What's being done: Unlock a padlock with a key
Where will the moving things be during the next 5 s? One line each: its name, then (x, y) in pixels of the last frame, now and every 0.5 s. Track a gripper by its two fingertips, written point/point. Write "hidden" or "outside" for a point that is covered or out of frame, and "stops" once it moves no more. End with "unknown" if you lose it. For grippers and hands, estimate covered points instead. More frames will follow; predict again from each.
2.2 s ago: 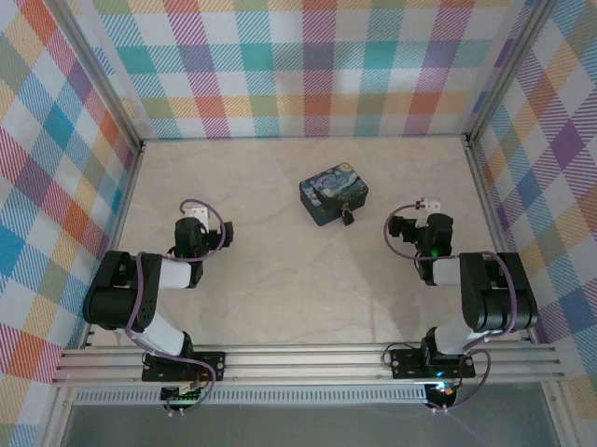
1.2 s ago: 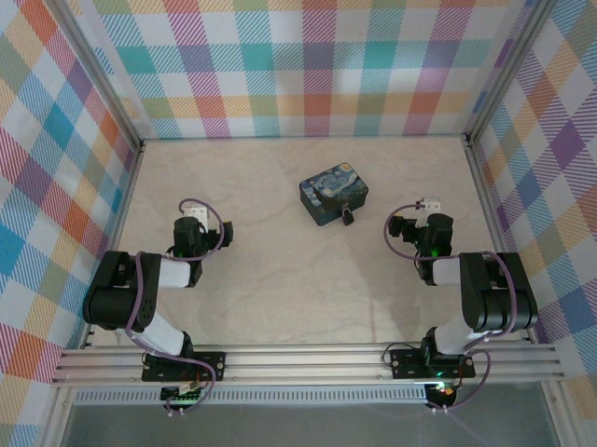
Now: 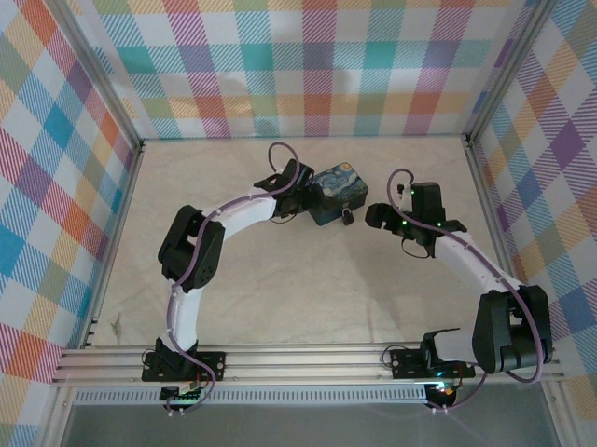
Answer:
blue painted tin box: (333, 194) (310, 204) (293, 208) stops
small dark padlock: (347, 215) (326, 223) (308, 230) stops
small keys on a ring: (117, 328) (117, 328) (117, 328) hidden hidden hidden hidden hidden hidden (151, 301) (151, 301)
robot's left gripper: (293, 203)/(318, 197) (267, 213)/(288, 211) (229, 219)/(254, 215) (153, 271)/(171, 251) (115, 314)/(121, 294) (109, 322)/(112, 304) (104, 332)/(106, 316) (109, 326)/(112, 311) (146, 291)/(154, 277) (154, 261)/(168, 245) (131, 310)/(140, 293)
robot's right gripper: (372, 213)/(396, 218) (364, 221)/(388, 225) (336, 219)/(360, 220) (328, 224)/(352, 224) (328, 230)/(351, 229) (329, 239)/(351, 238) (327, 241)/(349, 240) (323, 236)/(344, 236) (321, 233)/(343, 233) (324, 233)/(345, 232) (319, 232)/(340, 230)

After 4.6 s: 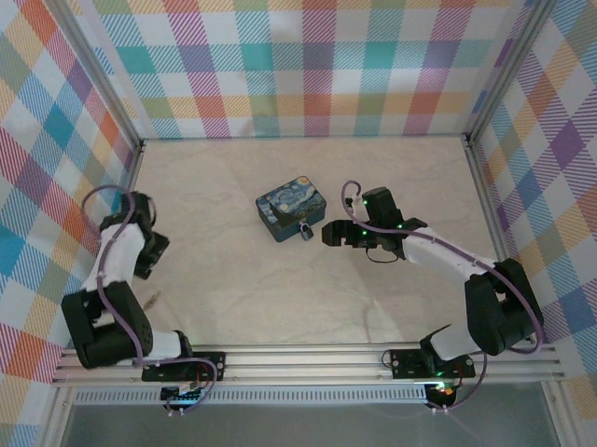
small keys on a ring: (151, 301) (151, 301) (151, 301) (152, 301) (154, 301) hidden hidden (324, 270) (324, 270) (324, 270) hidden
robot's left gripper: (141, 269)/(154, 252) (133, 311)/(141, 295) (140, 311)/(147, 295) (143, 304)/(145, 299) (160, 283)/(161, 281) (263, 254)/(263, 254) (323, 265)/(332, 262) (298, 246)/(312, 241) (268, 246)/(282, 241) (257, 249)/(271, 244) (253, 246)/(267, 241)
robot's right gripper: (324, 233)/(346, 233) (319, 234)/(340, 232) (314, 236)/(335, 234) (309, 233)/(329, 231) (307, 234)/(328, 231) (335, 232)/(357, 235) (368, 232)/(390, 241) (352, 251)/(367, 256) (320, 261)/(332, 261) (312, 264)/(324, 263) (322, 271)/(333, 269)

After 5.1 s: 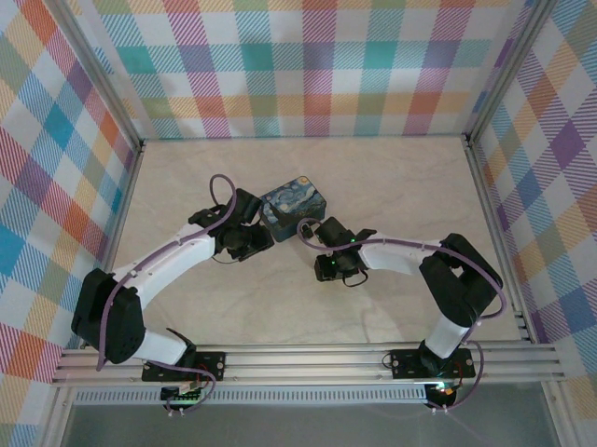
robot's left gripper: (253, 246)/(267, 241) (253, 246)/(267, 241) (253, 246)/(266, 241) (251, 247)/(265, 242) (264, 251)/(276, 247) stops
robot's right gripper: (322, 271)/(333, 269) (317, 266)/(332, 262) (318, 263)/(329, 259) (326, 262)/(327, 261) (329, 258)/(330, 258) (330, 264)/(338, 261) (327, 265)/(335, 261) (334, 261)/(334, 261) (328, 251)/(339, 249) (336, 263)/(346, 269) (338, 267)/(343, 271)

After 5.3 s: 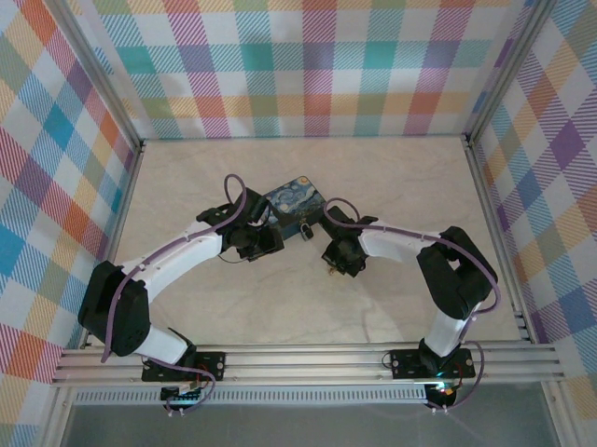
small keys on a ring: (334, 269) (326, 261) (318, 258) (309, 255) (303, 251) (298, 248) (293, 244) (289, 240) (286, 236) (284, 236) (280, 231)
robot's left gripper: (266, 248)/(278, 245) (265, 249)/(278, 245) (280, 242)/(291, 239) (295, 235)/(303, 232) (296, 237)/(303, 235) (296, 234)/(301, 232) (289, 230)/(293, 228) (286, 226)/(290, 224) (287, 225)/(289, 224) (284, 222)/(284, 222) (278, 218)/(278, 218)
robot's right gripper: (338, 263)/(339, 264) (330, 253)/(330, 253) (318, 251)/(318, 251) (311, 246)/(311, 246) (304, 244)/(304, 244) (300, 240)/(300, 240) (295, 236)/(295, 236) (290, 232)/(290, 232) (287, 229)/(287, 229) (287, 227)/(287, 227) (293, 224)/(297, 229)

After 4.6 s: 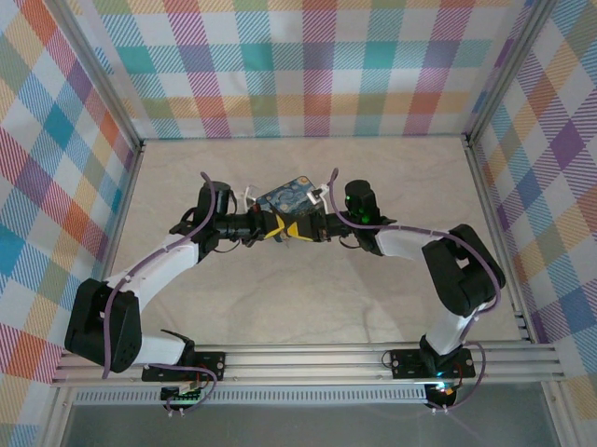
small keys on a ring: (284, 236) (279, 230) (277, 230) (276, 228) (275, 227) (288, 235) (304, 245) (328, 242) (352, 238) (356, 240) (353, 247)
robot's left gripper: (283, 222)/(283, 222) (277, 217)/(277, 217) (274, 214)/(274, 214) (274, 214)/(274, 214) (273, 213)/(273, 213) (271, 221)/(274, 218) (271, 223)/(278, 220) (295, 233)/(314, 230) (302, 232)/(320, 226) (301, 234)/(313, 230) (304, 233)/(312, 231)
robot's right gripper: (289, 227)/(290, 228) (290, 225)/(295, 231) (282, 223)/(286, 229) (273, 220)/(276, 225) (275, 219)/(276, 221) (283, 228)/(283, 228) (306, 244)/(306, 244) (352, 239)/(352, 239) (360, 238)/(360, 238) (361, 235)/(361, 235) (357, 251)/(358, 251)

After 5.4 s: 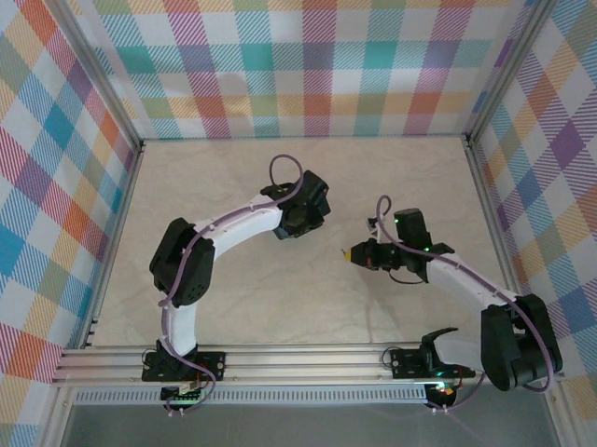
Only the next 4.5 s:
blue painted tin box: (295, 210) (292, 219) (289, 222) (288, 223) (288, 223) (288, 223) (289, 224) (289, 224) (288, 224) (283, 222)
small dark padlock: hidden (305, 232) (301, 233) (299, 232) (299, 232) (299, 233) (299, 233) (299, 234) (297, 233) (291, 231)
small keys on a ring: (345, 253) (330, 255) (319, 246) (315, 242) (313, 241) (313, 240) stops
robot's left gripper: (306, 224)/(314, 221) (308, 233)/(315, 228) (302, 234)/(309, 228) (301, 233)/(308, 228) (301, 233)/(307, 227) (301, 233)/(307, 227) (301, 233)/(307, 227) (302, 236)/(309, 230) (300, 235)/(306, 228) (294, 230)/(299, 223)
robot's right gripper: (347, 255)/(347, 255) (328, 254)/(328, 254) (321, 245)/(321, 245) (316, 242)/(316, 242) (315, 241)/(315, 241) (314, 240)/(314, 240) (311, 240)/(312, 240) stops

